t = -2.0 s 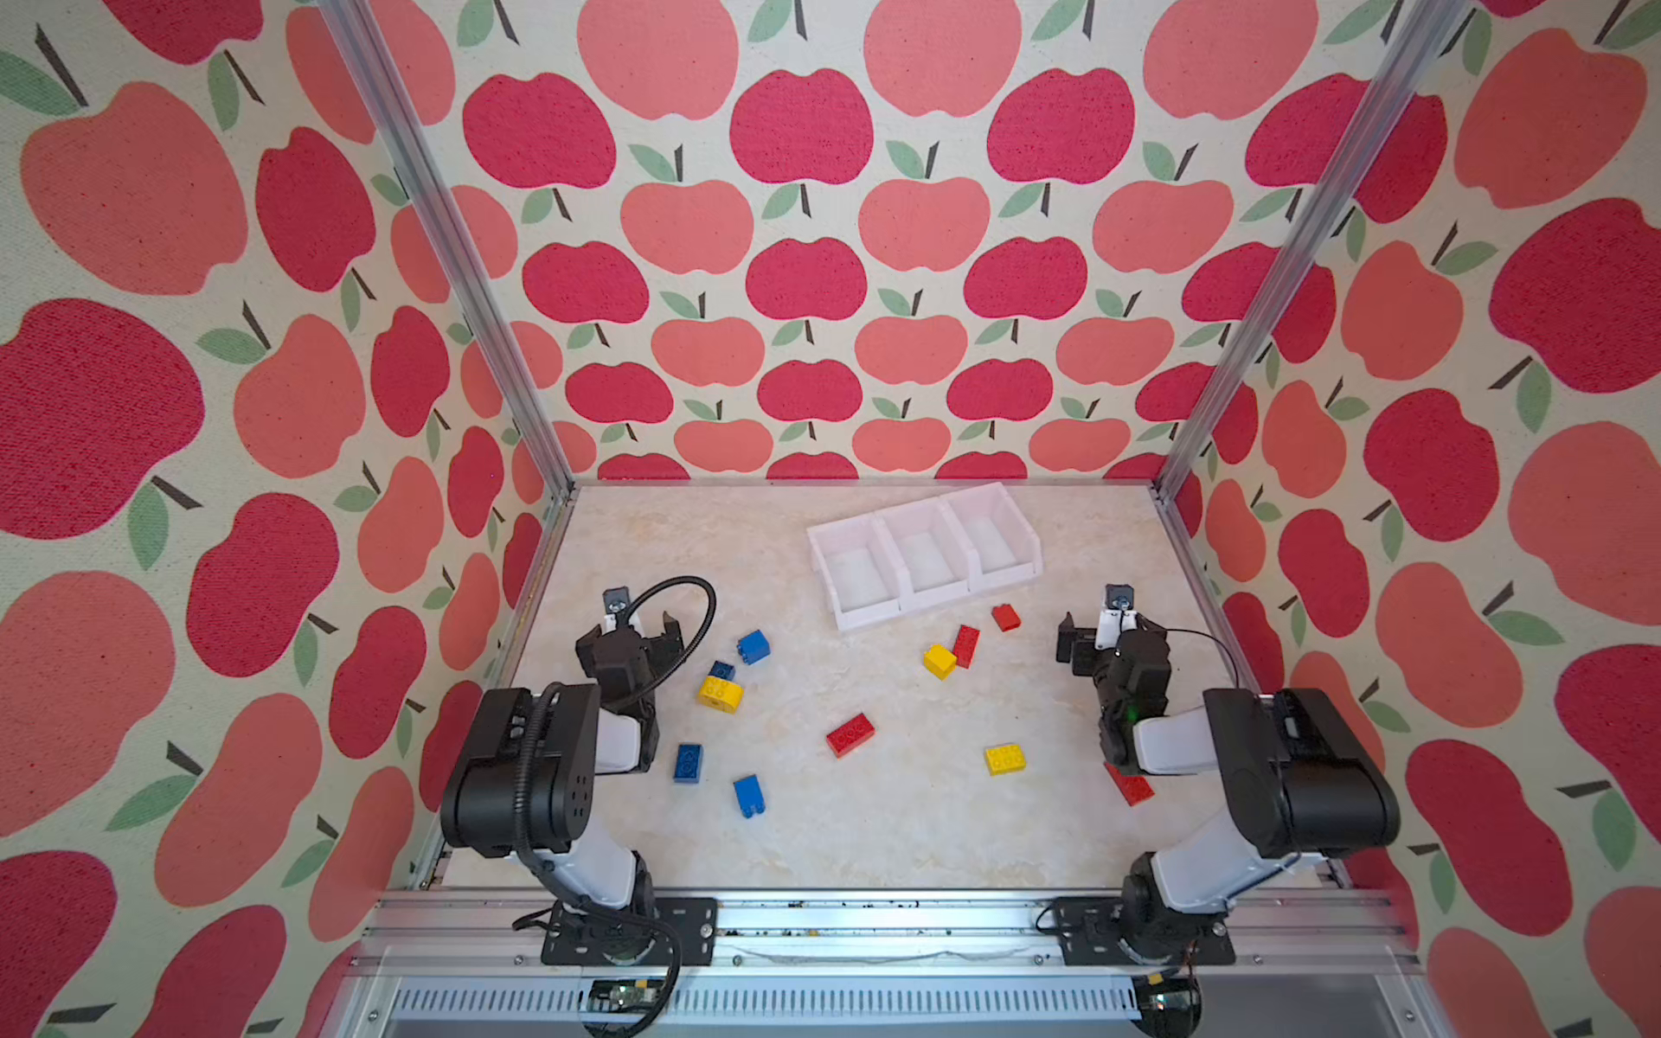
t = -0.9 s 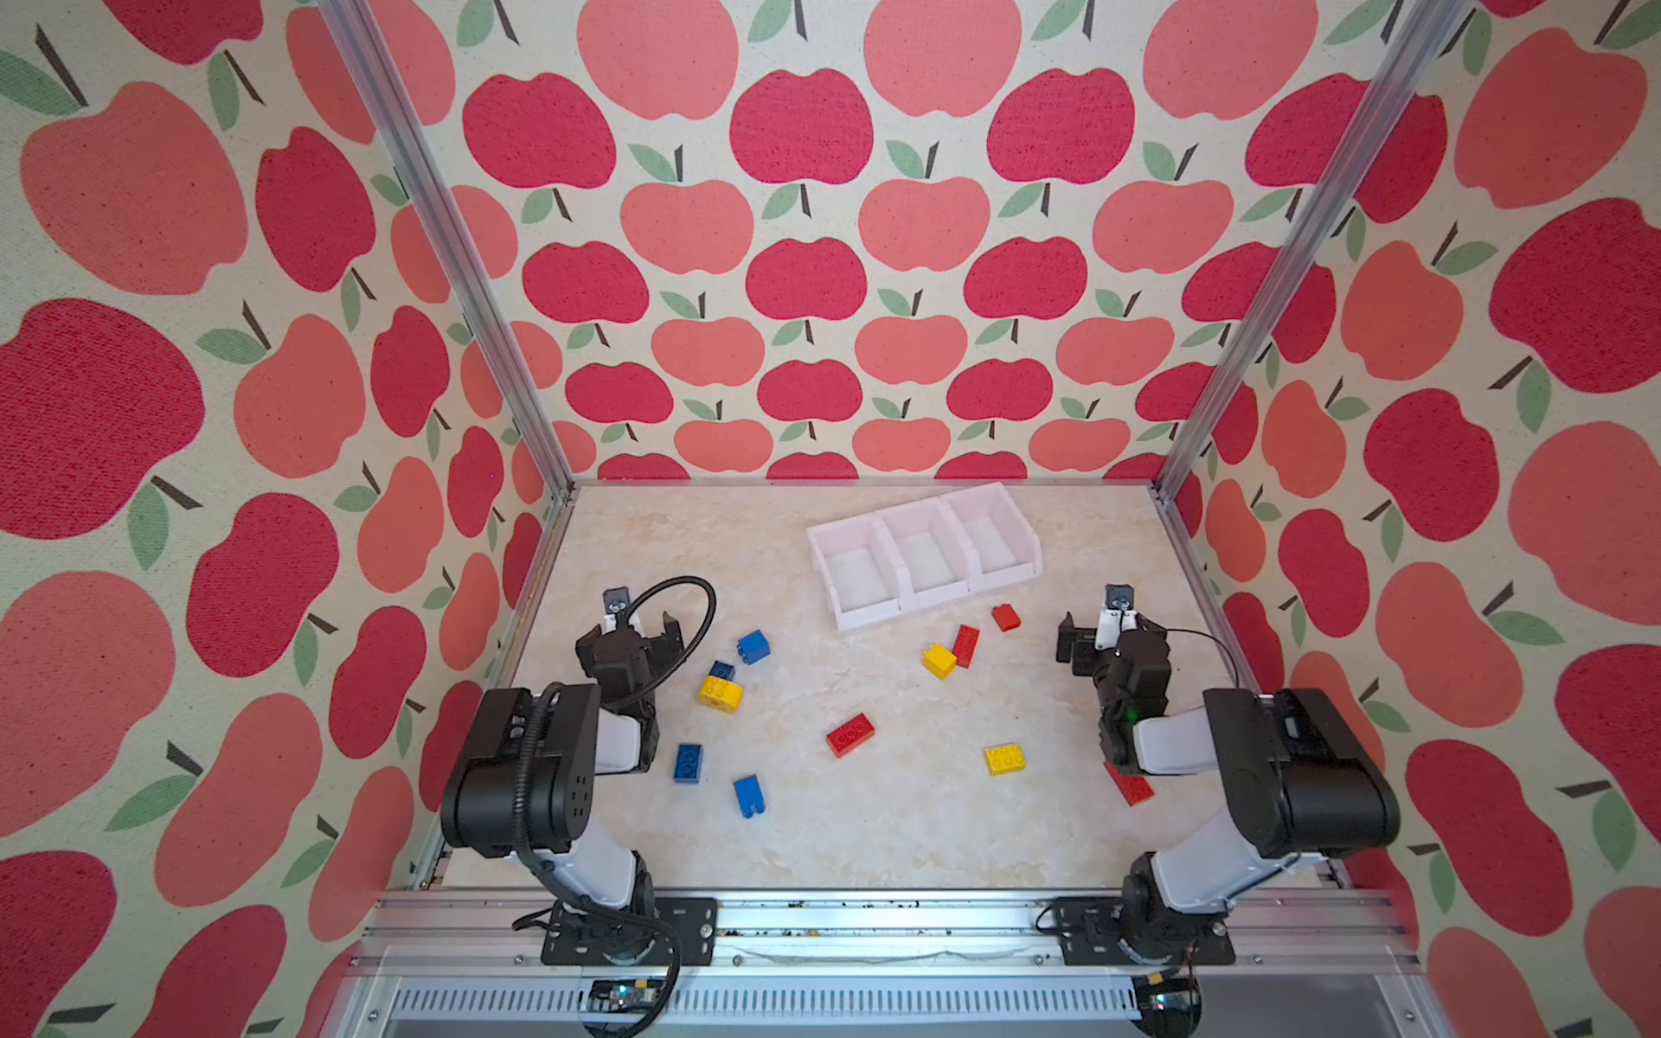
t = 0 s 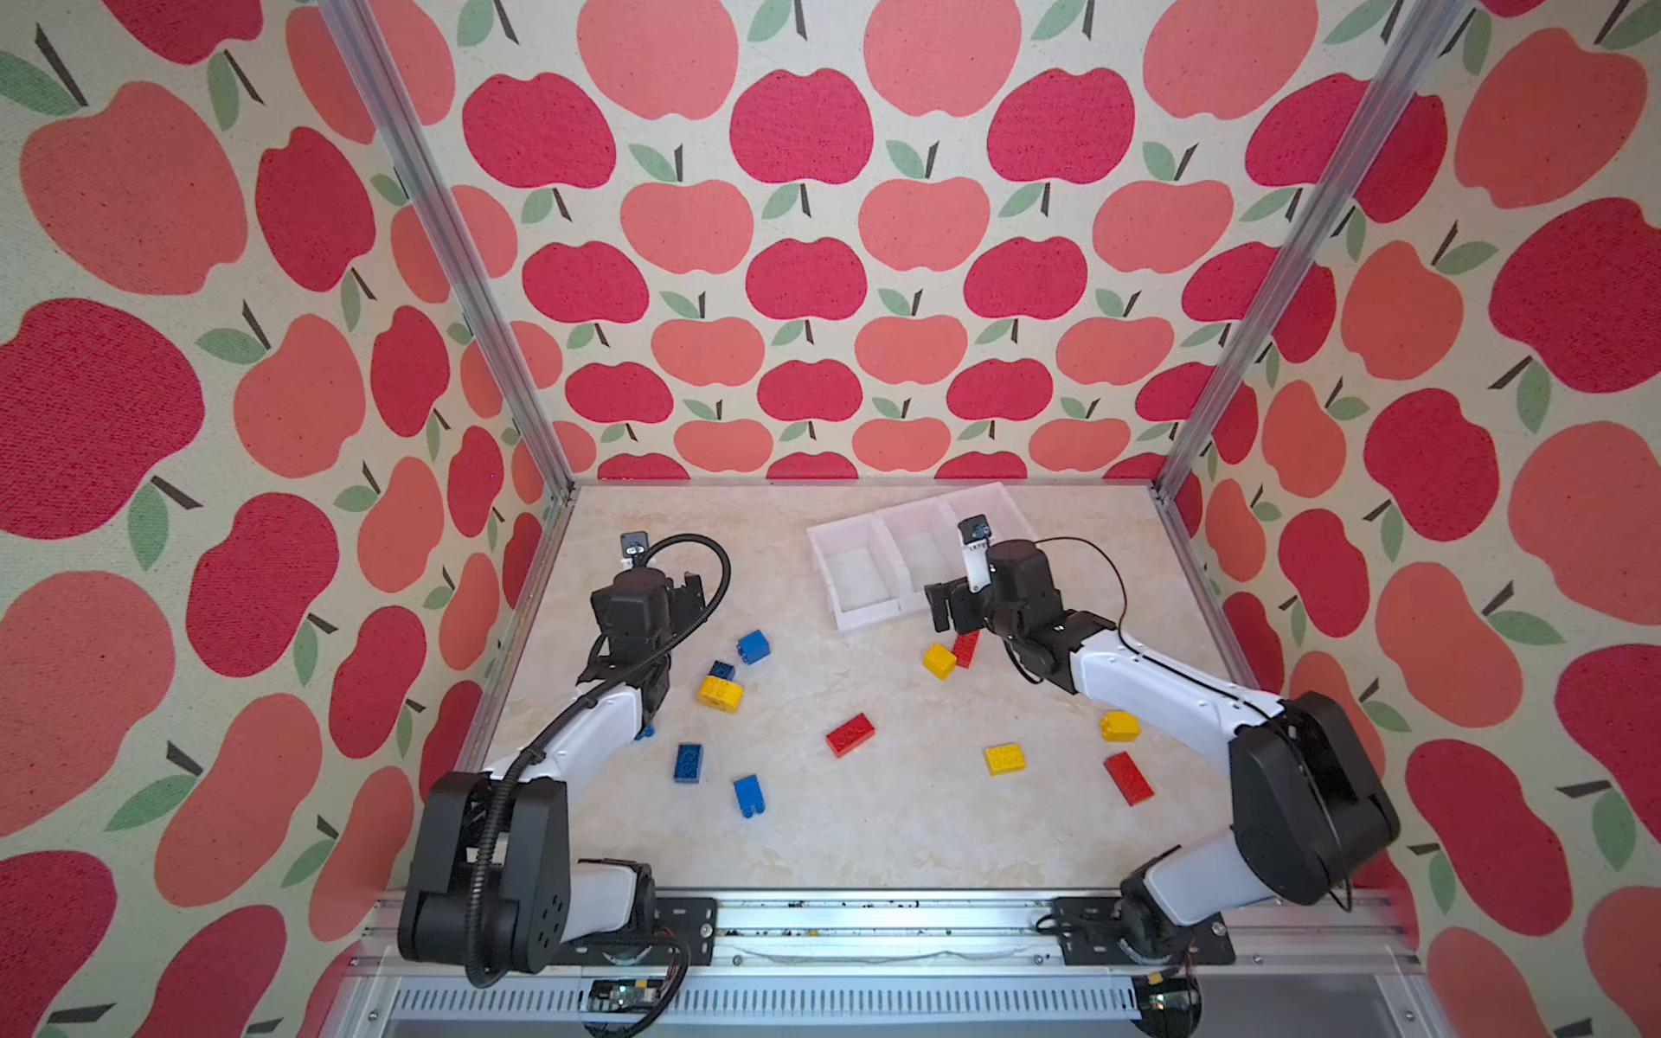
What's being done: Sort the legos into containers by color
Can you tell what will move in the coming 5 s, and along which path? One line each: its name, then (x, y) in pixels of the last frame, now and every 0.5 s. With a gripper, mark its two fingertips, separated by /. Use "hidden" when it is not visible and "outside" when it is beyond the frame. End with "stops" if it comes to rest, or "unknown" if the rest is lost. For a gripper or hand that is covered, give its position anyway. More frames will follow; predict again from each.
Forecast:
white three-compartment tray: (924, 553) (923, 553) (916, 555) (906, 559) (903, 561) (903, 561) (891, 563) (876, 566) stops
left gripper: (618, 584)/(693, 576) (611, 603)/(692, 592) (603, 610)/(685, 594) (599, 612)/(683, 594) (618, 606)/(697, 594) (633, 605)/(711, 596) (636, 605)/(714, 597) stops
right gripper: (929, 594)/(997, 581) (814, 624)/(871, 595) (785, 614)/(840, 585) (762, 602)/(816, 573) (857, 558)/(916, 544) (918, 566)/(961, 562) (913, 577)/(950, 573) (895, 585)/(930, 580) (883, 590)/(920, 584) (898, 590)/(939, 586) (971, 596)/(1022, 602)

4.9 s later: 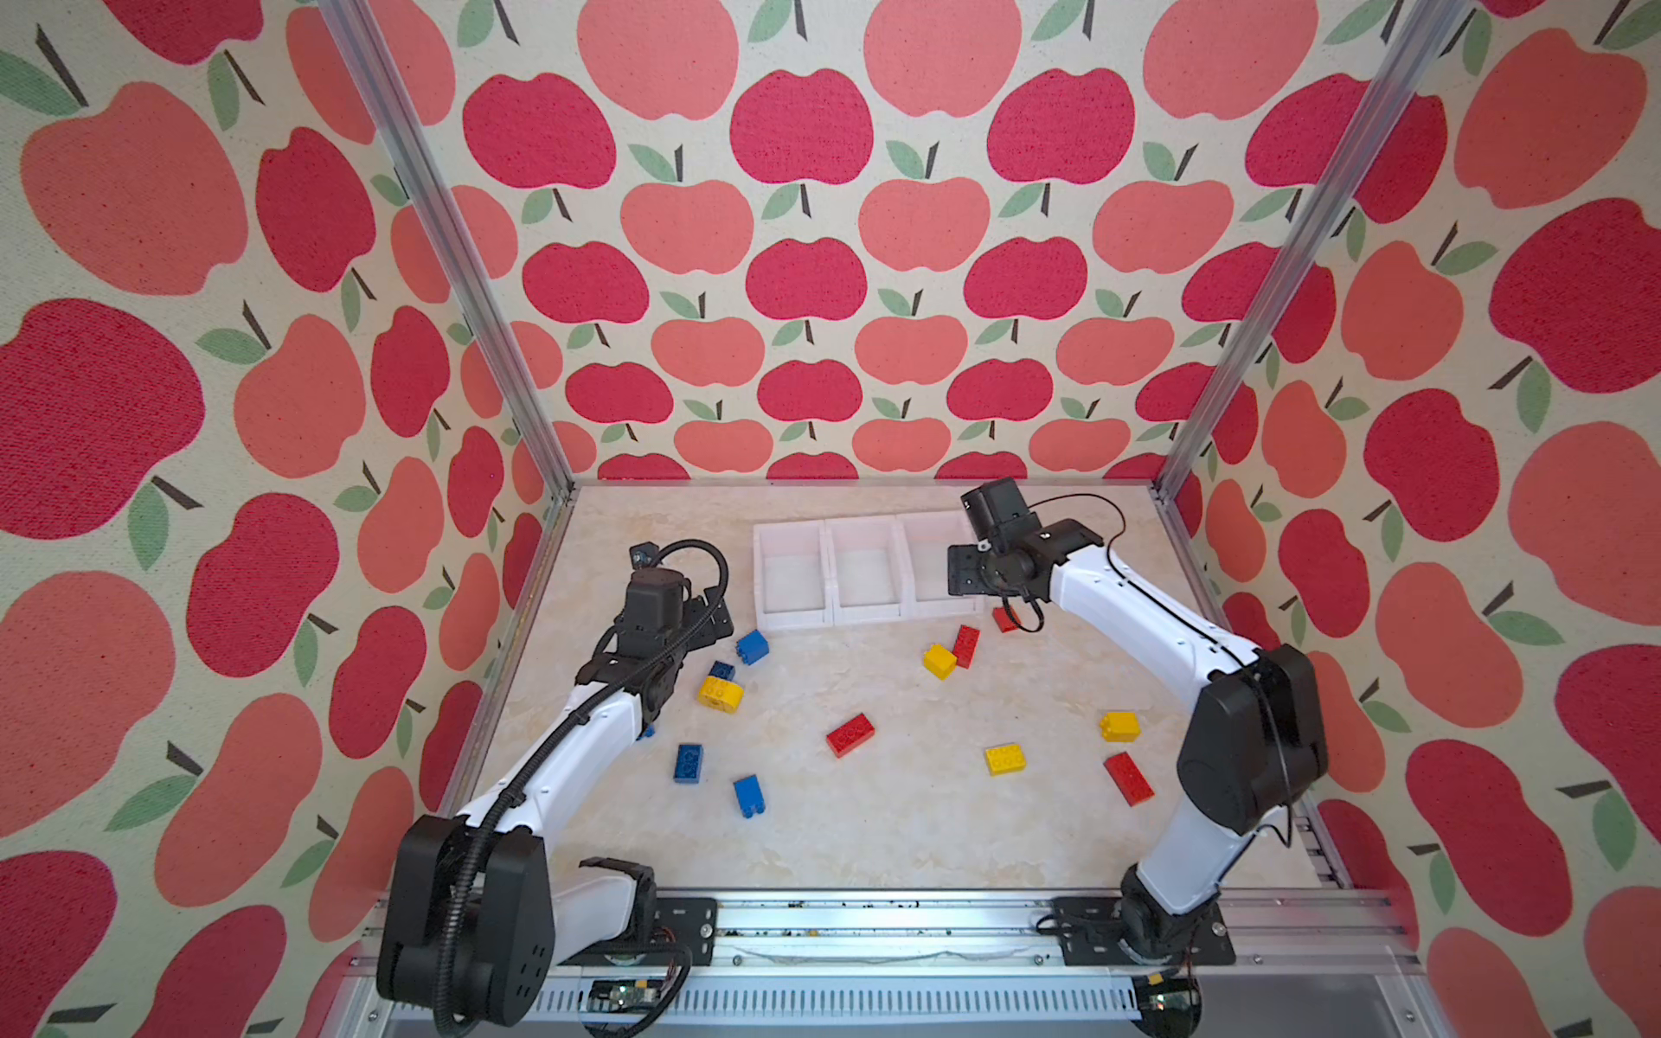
small yellow lego brick: (1119, 724) (1119, 724) (1119, 724) (1119, 724) (1117, 724) (1113, 724) hidden hidden hidden (937, 584) (940, 587)
left gripper: (646, 602)/(722, 594) (654, 605)/(732, 599) (657, 605)/(733, 599) (659, 605)/(734, 599) (659, 605)/(734, 599) (659, 605)/(734, 599) (659, 605)/(734, 599) (657, 611)/(732, 606) (657, 619)/(732, 616) (657, 626)/(730, 624) (664, 633)/(728, 653)
right gripper: (950, 581)/(999, 584) (1054, 657)/(1111, 675) (1076, 687)/(1135, 714) (1091, 707)/(1148, 737) (1093, 712)/(1140, 736) (1092, 716)/(1131, 731) (1086, 710)/(1123, 723) (1029, 650)/(1065, 657) (950, 588)/(985, 587) (920, 572)/(962, 567) (920, 576)/(965, 571)

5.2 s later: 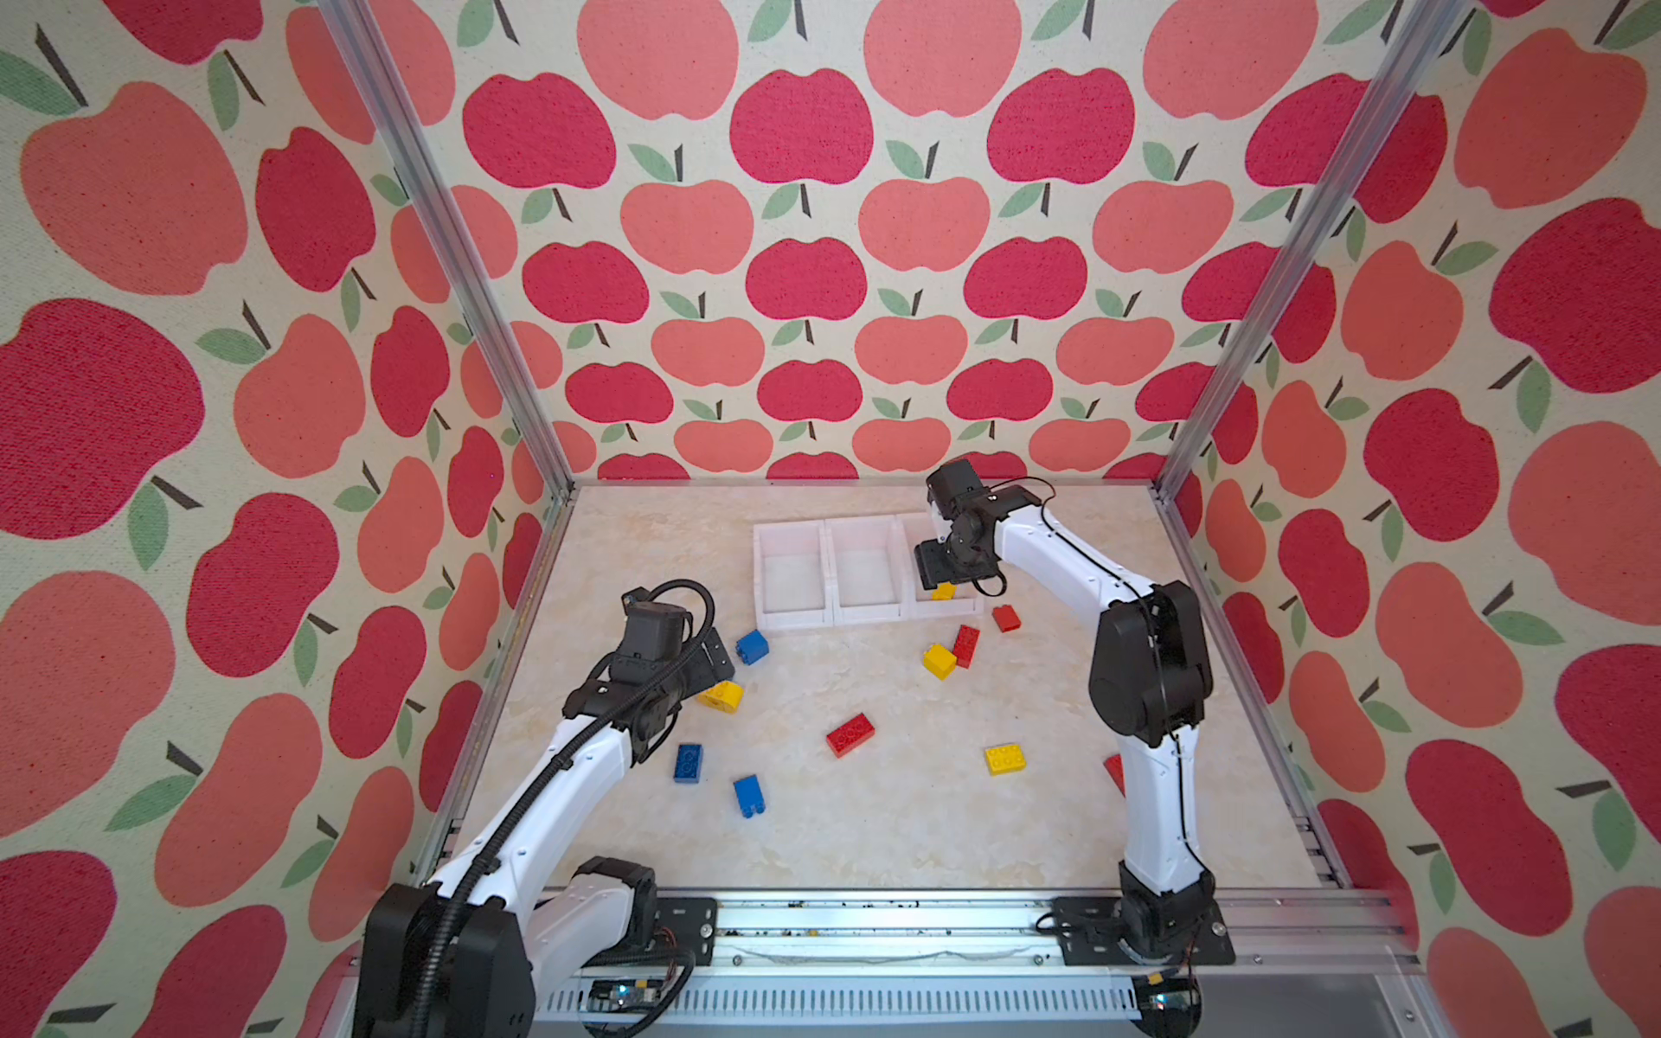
left gripper: (667, 636)/(727, 667) (633, 638)/(688, 672) (623, 673)/(674, 694) (625, 709)/(671, 705) (630, 727)/(669, 708) (645, 719)/(674, 702) (681, 680)/(712, 669) (727, 645)/(757, 638) (773, 609)/(802, 607) (786, 595)/(821, 595) (774, 596)/(818, 599)
right gripper: (921, 579)/(968, 573) (934, 605)/(984, 599) (938, 616)/(987, 611) (940, 622)/(990, 617) (945, 628)/(994, 624) (961, 643)/(1008, 644) (974, 662)/(1021, 665) (977, 664)/(1024, 668) (980, 666)/(1027, 671) (990, 669)/(1037, 675) (1014, 681)/(1063, 693)

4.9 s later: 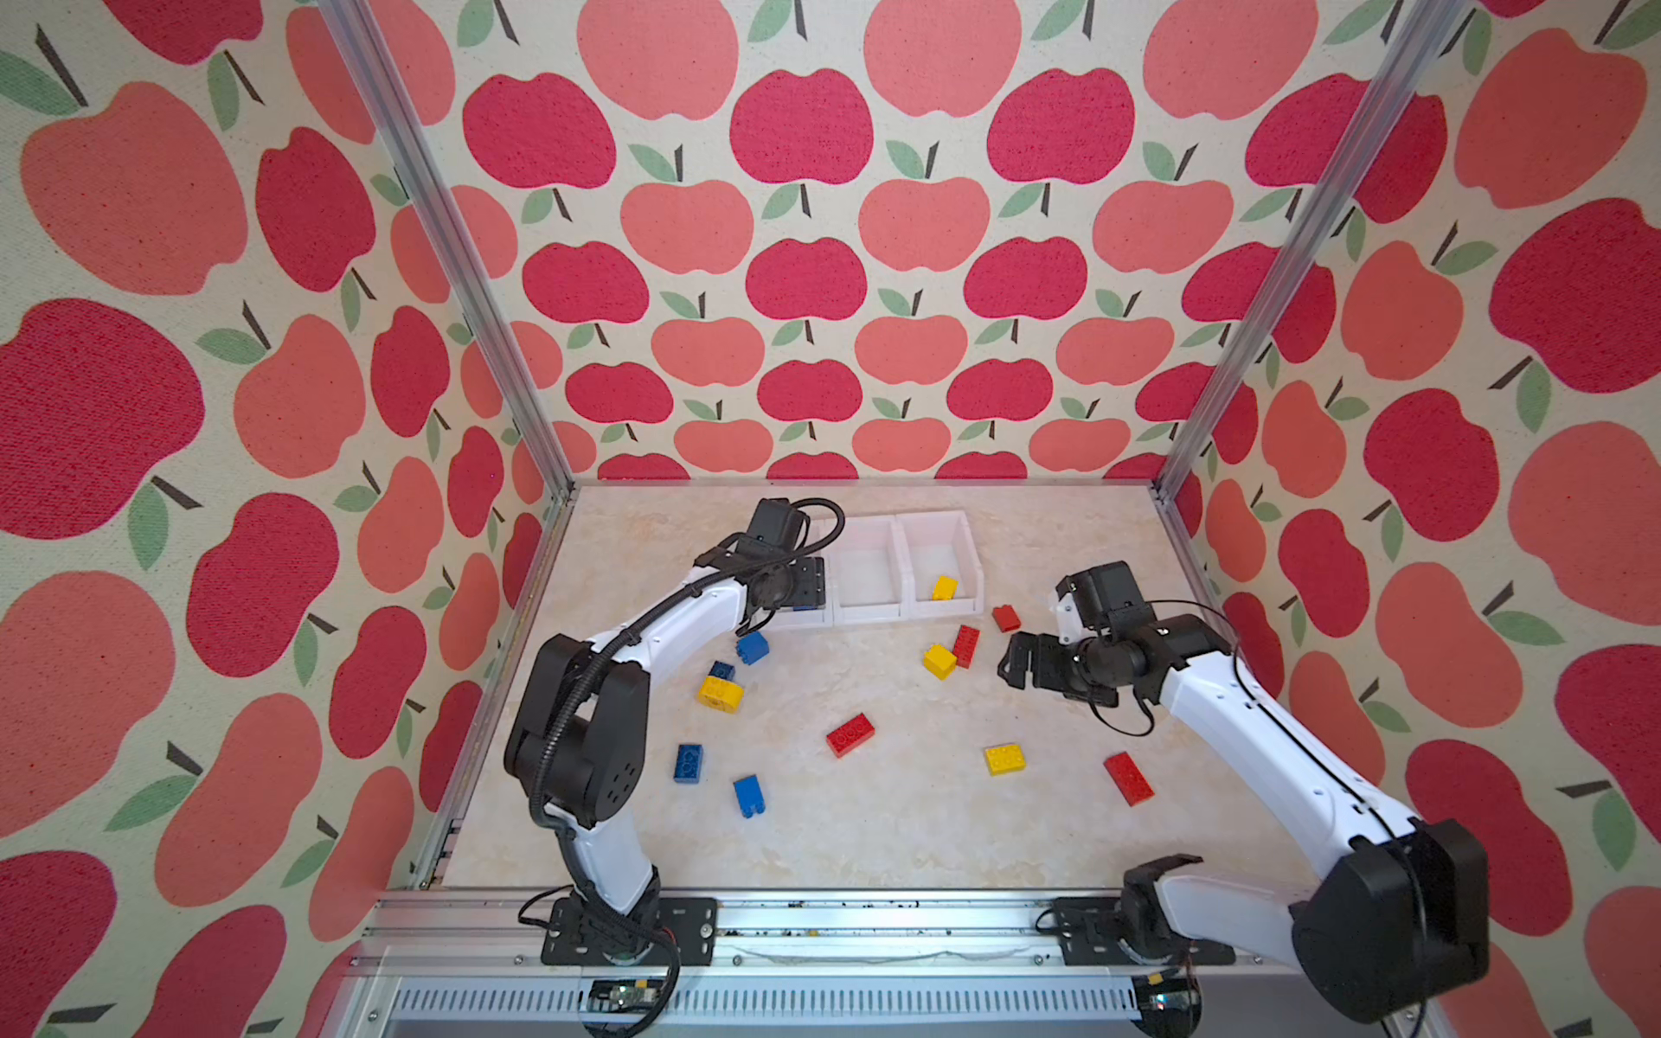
long red lego brick: (1129, 776) (1129, 776) (1129, 776) (1129, 776) (1129, 776) (1127, 772) (1107, 745) (1059, 693) hidden hidden (862, 586)
left gripper: (779, 597)/(823, 597) (755, 592)/(797, 607) (740, 586)/(781, 599) (732, 589)/(773, 605) (729, 589)/(771, 605) (727, 590)/(768, 606) (726, 596)/(767, 611) (721, 605)/(759, 621) (715, 620)/(755, 639) stops
right gripper: (1002, 672)/(1048, 680) (1064, 719)/(1121, 747) (1100, 734)/(1165, 802) (1098, 740)/(1160, 810) (1100, 747)/(1155, 807) (1106, 749)/(1149, 796) (1083, 723)/(1133, 769) (1012, 663)/(1064, 693) (914, 600)/(965, 613) (861, 579)/(909, 582) (845, 569)/(900, 571)

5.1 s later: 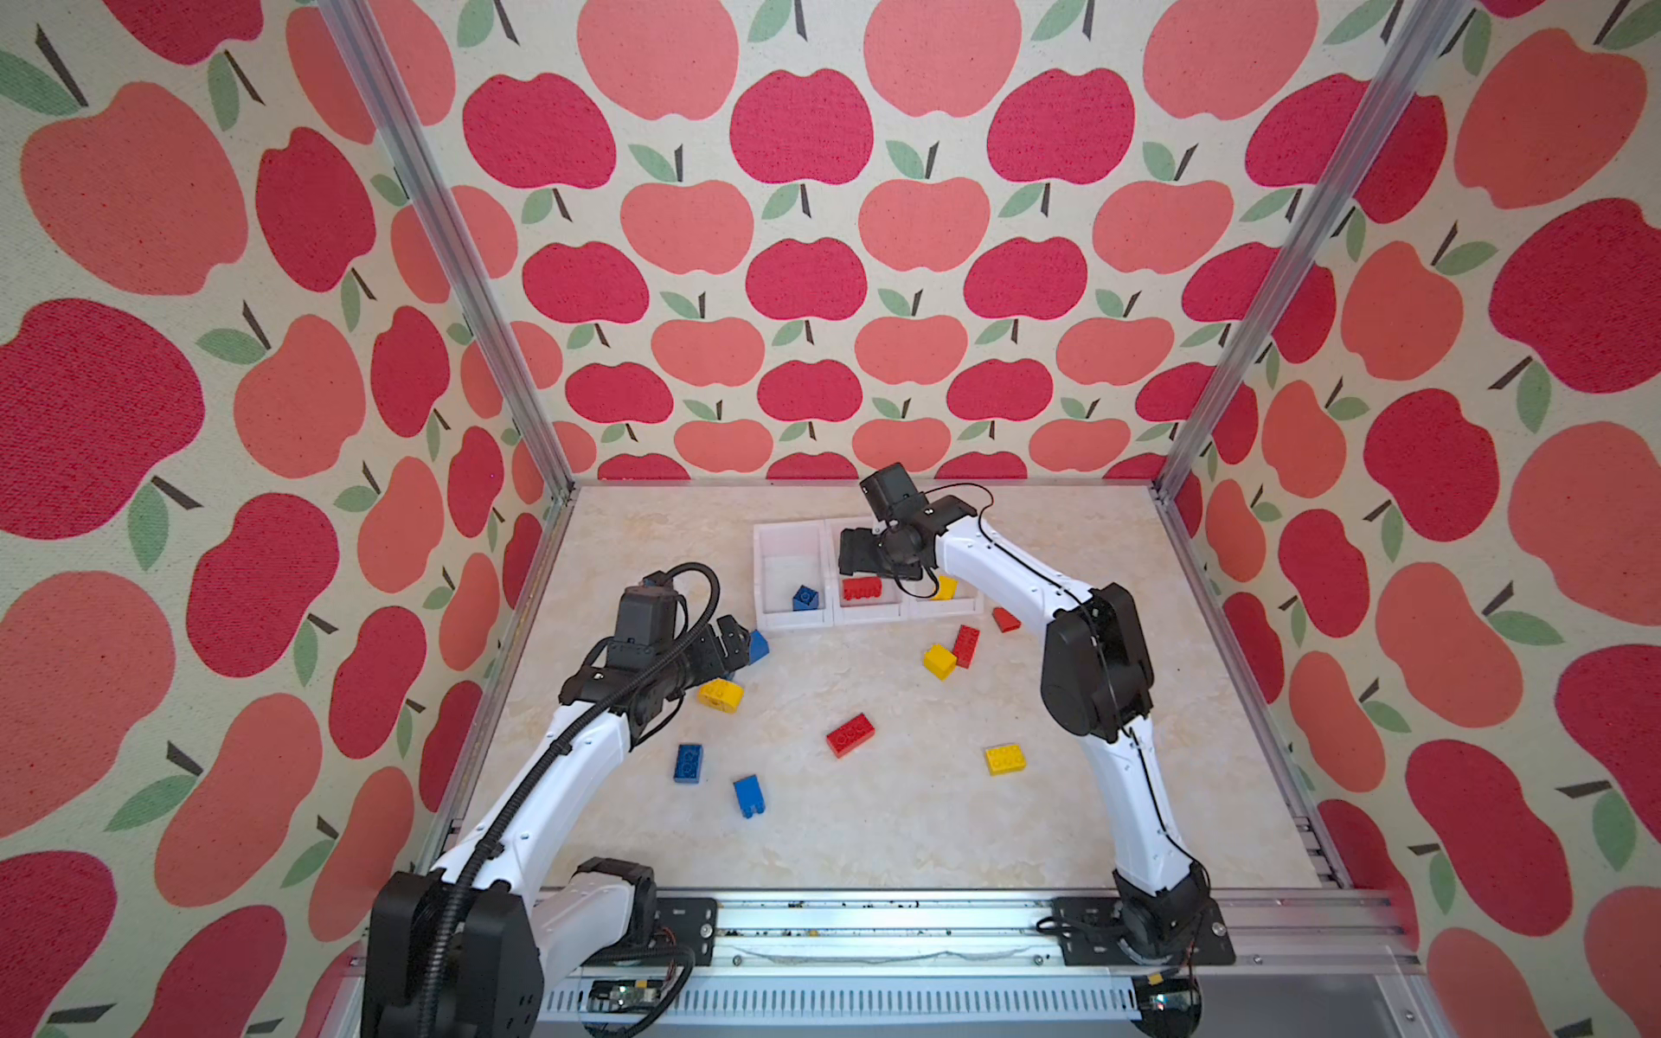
left gripper: (709, 631)/(750, 651) (705, 643)/(744, 666) (701, 663)/(744, 678) (703, 684)/(752, 683) (701, 698)/(758, 695) (706, 698)/(753, 698) (708, 698)/(753, 698) (768, 659)/(807, 662) (842, 611)/(874, 616) (912, 564)/(938, 572) (927, 545)/(955, 553)
right gripper: (841, 566)/(898, 568) (843, 571)/(900, 574) (866, 600)/(921, 601) (896, 639)/(950, 639) (906, 649)/(960, 649) (911, 651)/(966, 654) (922, 654)/(977, 659) (942, 665)/(995, 673) (965, 680)/(1016, 690) (986, 693)/(1036, 706) (986, 695)/(1038, 708)

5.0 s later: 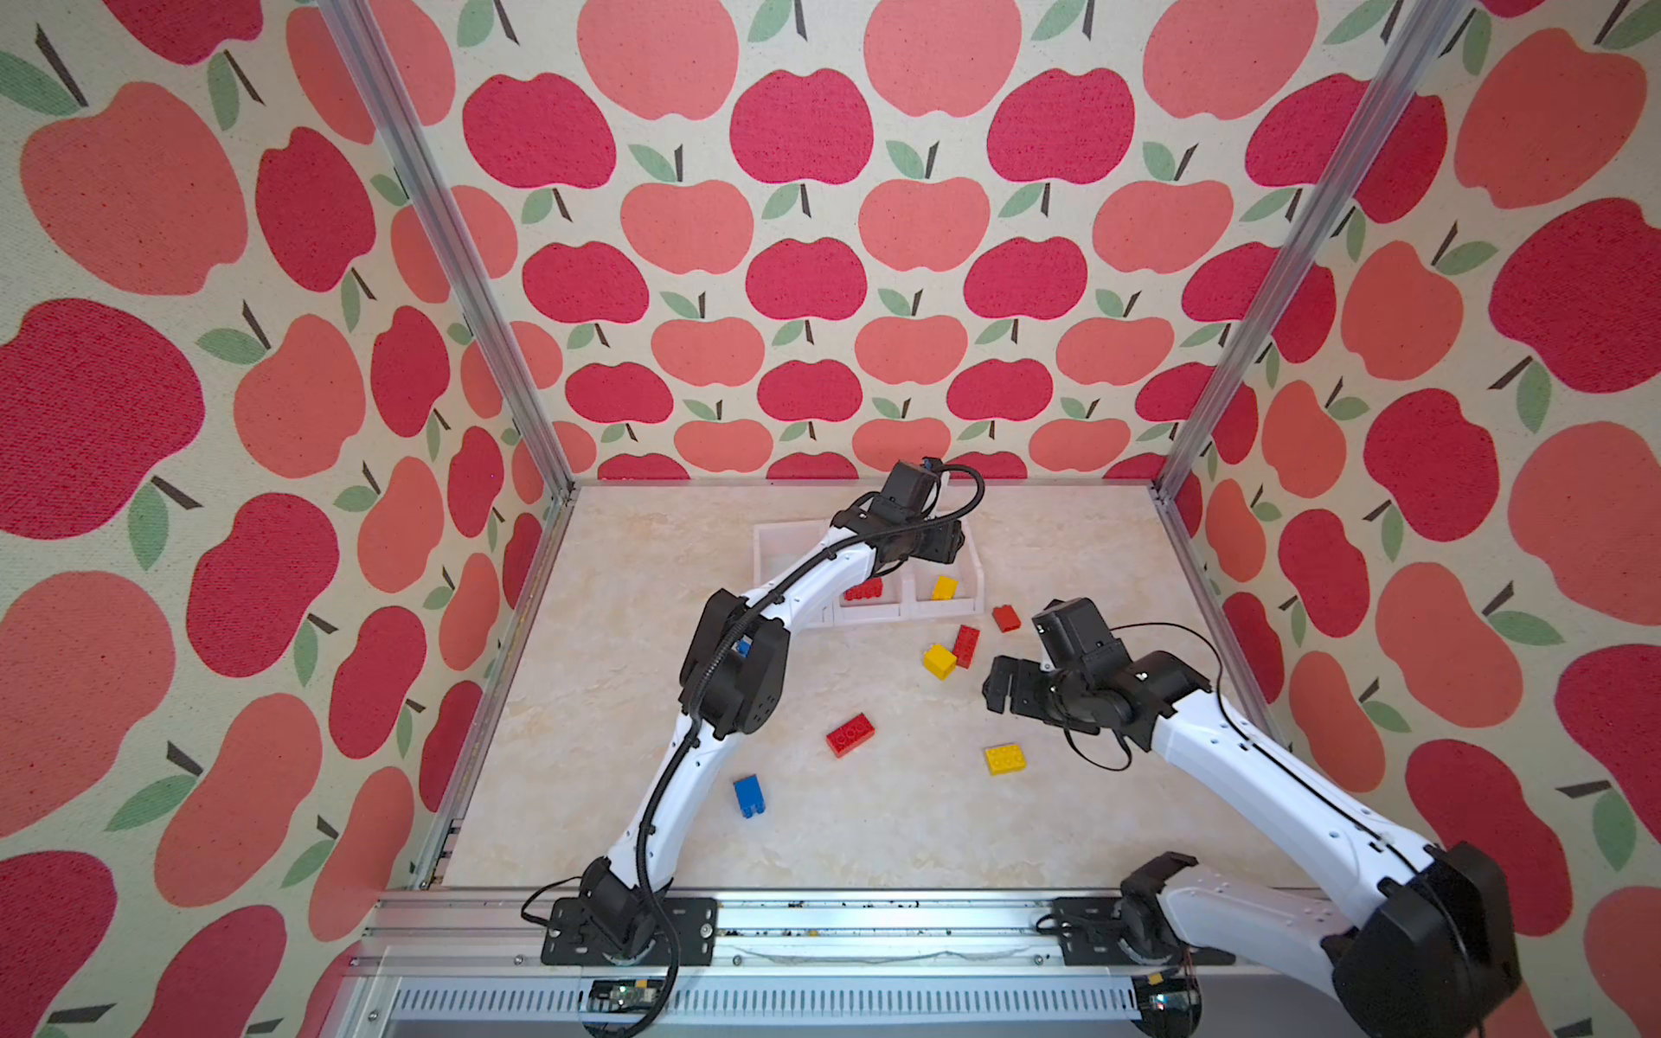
narrow red lego brick: (966, 644) (966, 644) (966, 644) (966, 644) (966, 644) (966, 644) (966, 644) (966, 644) (972, 647) (959, 628) (919, 584)
left gripper: (927, 545)/(955, 553) (919, 547)/(955, 556) (907, 553)/(950, 565) (889, 557)/(922, 576) (837, 599)/(865, 617) (792, 618)/(819, 640) (766, 631)/(792, 654) (766, 631)/(792, 654) (762, 633)/(788, 657) stops
right gripper: (986, 695)/(1038, 708) (987, 695)/(1038, 708) (987, 692)/(1037, 704) (980, 673)/(1031, 682) (970, 648)/(1021, 656) (959, 639)/(1006, 647) (950, 636)/(994, 644) (950, 640)/(992, 646) (954, 642)/(988, 647) (941, 623)/(977, 626) (903, 584)/(937, 581)

